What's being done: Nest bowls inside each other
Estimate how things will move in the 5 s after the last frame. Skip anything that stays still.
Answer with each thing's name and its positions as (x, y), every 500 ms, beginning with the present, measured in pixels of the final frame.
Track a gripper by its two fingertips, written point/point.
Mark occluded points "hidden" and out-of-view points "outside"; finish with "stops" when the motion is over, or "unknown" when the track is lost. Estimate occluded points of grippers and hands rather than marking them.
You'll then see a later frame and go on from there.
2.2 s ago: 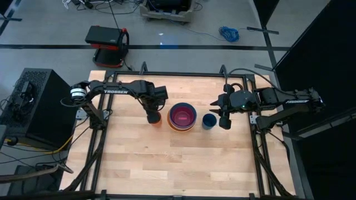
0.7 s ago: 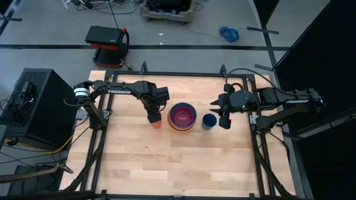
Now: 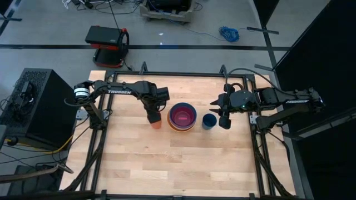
robot's left gripper: (154, 112)/(154, 113) (155, 110)/(156, 112) (158, 106)/(159, 109) (160, 104)/(160, 107) (154, 109)/(154, 109) (145, 116)/(145, 116) (138, 117)/(138, 117) (136, 115)/(136, 115) (136, 113)/(136, 113) (138, 114)/(138, 114) (139, 117)/(139, 117)
robot's right gripper: (210, 109)/(211, 105) (210, 108)/(211, 103) (210, 108)/(211, 102) (214, 103)/(215, 100) (223, 102)/(223, 102) (223, 108)/(223, 108) (223, 112)/(223, 112) (226, 108)/(226, 108) (227, 106)/(227, 106) (223, 109)/(223, 109) (222, 111)/(222, 111)

